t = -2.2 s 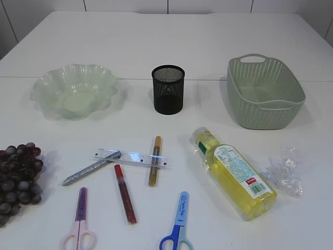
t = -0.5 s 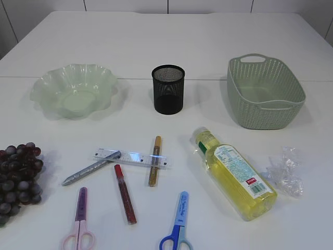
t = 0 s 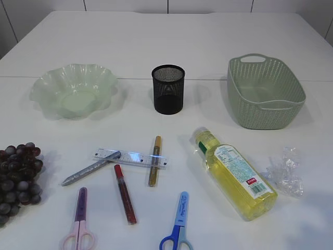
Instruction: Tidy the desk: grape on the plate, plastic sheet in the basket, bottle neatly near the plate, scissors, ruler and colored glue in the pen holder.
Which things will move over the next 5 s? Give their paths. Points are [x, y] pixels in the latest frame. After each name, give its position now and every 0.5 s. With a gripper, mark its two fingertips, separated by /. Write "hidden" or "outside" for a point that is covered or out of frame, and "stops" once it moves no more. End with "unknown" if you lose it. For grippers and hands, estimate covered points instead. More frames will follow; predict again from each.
bunch of dark grapes: [17, 180] [17, 180] [17, 180] [17, 180] [17, 181] [16, 182] [15, 183] [11, 178] [3, 162] [4, 142] [8, 93]
robot's left gripper: outside outside/[2, 165] outside/[19, 176] outside/[23, 183] outside/[28, 188] [4, 189]/[33, 189] [12, 189]/[23, 189] outside/[4, 183] outside outside outside

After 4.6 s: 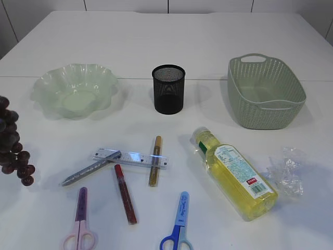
bunch of dark grapes: [4, 138] [9, 81] [20, 45] [38, 43] [55, 60] [66, 80] [67, 88] [65, 86] stops
pale green wavy plate: [74, 90] [74, 90] [74, 90] [74, 90] [74, 90] [73, 90] [69, 88] [68, 86] stops
robot's left gripper: outside outside [3, 23]/[13, 20] [31, 23]/[40, 21] [48, 40]/[56, 39] [61, 68]/[68, 68] [64, 83]/[75, 82] [58, 74]/[79, 73] [50, 53]/[74, 52] [50, 48]/[74, 44] [55, 35]/[79, 31]

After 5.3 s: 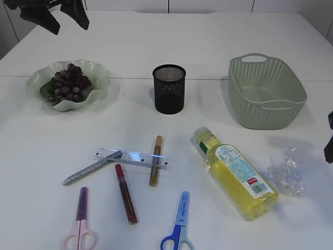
crumpled clear plastic sheet: [286, 173] [286, 173] [287, 175] [288, 177] [290, 178] [290, 177] [290, 177] [290, 178] [291, 180] [292, 182] [294, 185]
robot's left gripper: [59, 30]/[84, 26] [55, 41]/[81, 38] [47, 26]/[75, 21] [47, 25]/[74, 21] [44, 24]/[72, 21] stops
robot's right gripper: [330, 157]/outside [297, 135]/[329, 140] [286, 147]/[315, 149] [286, 157]/[314, 159] [288, 164]/[317, 165] [289, 146]/[319, 148] [288, 147]/[318, 149] [290, 155]/[320, 158] [292, 167]/[322, 168] [290, 170]/[319, 171] [299, 171]/[309, 171]

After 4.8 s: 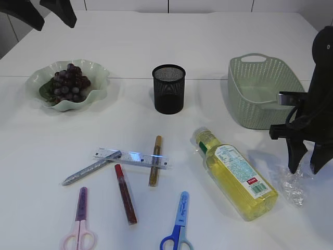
crumpled clear plastic sheet: [293, 184] [295, 186] [294, 150] [292, 115] [290, 74] [277, 72] [257, 89] [253, 92] stops
robot's left gripper: [43, 25]/[70, 22] [43, 25]/[70, 22] [43, 25]/[70, 22] [43, 25]/[70, 22] [45, 25]/[72, 21] [45, 25]/[72, 21] [45, 25]/[72, 21] [45, 25]/[72, 21] [53, 30]/[80, 24] [32, 42]/[61, 36] [9, 33]/[40, 24]
robot's right gripper: [294, 171]/[314, 172] [302, 171]/[305, 171] [304, 162]/[306, 162] [305, 135]/[306, 136] [301, 53]/[303, 54] [280, 38]/[282, 38] [275, 51]/[276, 51] [288, 26]/[290, 27] [325, 41]/[330, 42] outside [302, 121]/outside

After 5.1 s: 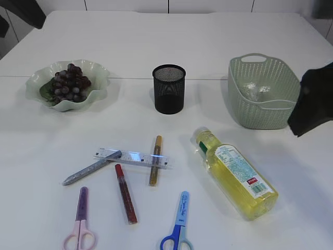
bottle of yellow liquid: [237, 176] [237, 176] [237, 176] [237, 176] [237, 176] [237, 176] [237, 176] [236, 173] [236, 157] [238, 137] [207, 113]
robot's left gripper: [7, 30]/[37, 21] [5, 28]/[36, 19] [5, 28]/[36, 19] [2, 28]/[33, 20] [1, 28]/[32, 20] [1, 28]/[32, 21] outside/[31, 21] stops
robot's right gripper: [298, 128]/outside [254, 161]/[283, 150] [236, 169]/[266, 158] [234, 190]/[263, 178] [236, 203]/[264, 190] [230, 201]/[258, 190] [233, 203]/[257, 194] [232, 202]/[255, 194] [228, 187]/[251, 178] [235, 167]/[258, 158] [198, 147]/[217, 136]

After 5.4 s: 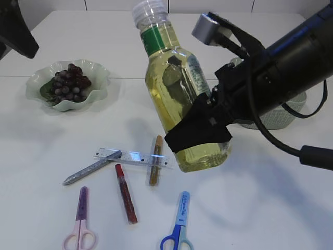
bottle of yellow liquid: [182, 94] [161, 56] [166, 23] [165, 27] [163, 31] [169, 38] [177, 46] [176, 58] [175, 54] stops
robot's left gripper: [4, 54]/[31, 53] [37, 77]/[60, 80] [68, 89]/[82, 92] [69, 68]/[72, 67] [68, 55]/[70, 53] [69, 46]/[71, 43] [86, 48]/[88, 45] [86, 37]/[87, 31] [109, 44]/[111, 39] [108, 37]/[110, 28] [132, 46]/[134, 35]
robot's right gripper: [172, 141]/[186, 129] [142, 108]/[153, 99] [139, 75]/[149, 69] [139, 65]/[149, 60] [137, 83]/[145, 74] [160, 83]/[168, 79] [158, 92]/[166, 86] [159, 104]/[167, 97] [157, 98]/[164, 93] [156, 96]/[164, 91] [156, 96]/[164, 91]

